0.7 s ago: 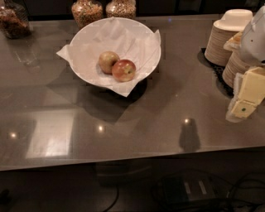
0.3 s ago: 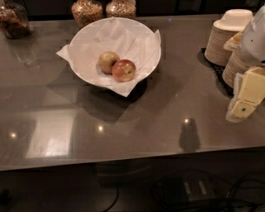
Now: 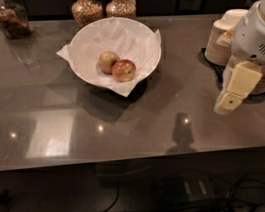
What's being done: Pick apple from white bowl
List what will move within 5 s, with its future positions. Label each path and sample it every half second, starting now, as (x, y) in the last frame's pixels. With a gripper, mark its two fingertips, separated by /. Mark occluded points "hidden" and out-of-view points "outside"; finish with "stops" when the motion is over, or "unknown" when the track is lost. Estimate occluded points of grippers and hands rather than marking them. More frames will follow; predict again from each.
robot gripper: (222, 111)/(218, 110) (190, 92)/(186, 90) (163, 76)/(160, 74) (146, 67)/(144, 64) (139, 70)/(137, 66) (129, 72)/(127, 68) (121, 71)/(120, 67) (115, 71)/(115, 66) (113, 75)/(114, 67) (112, 78)/(113, 69) (113, 80)/(115, 69)

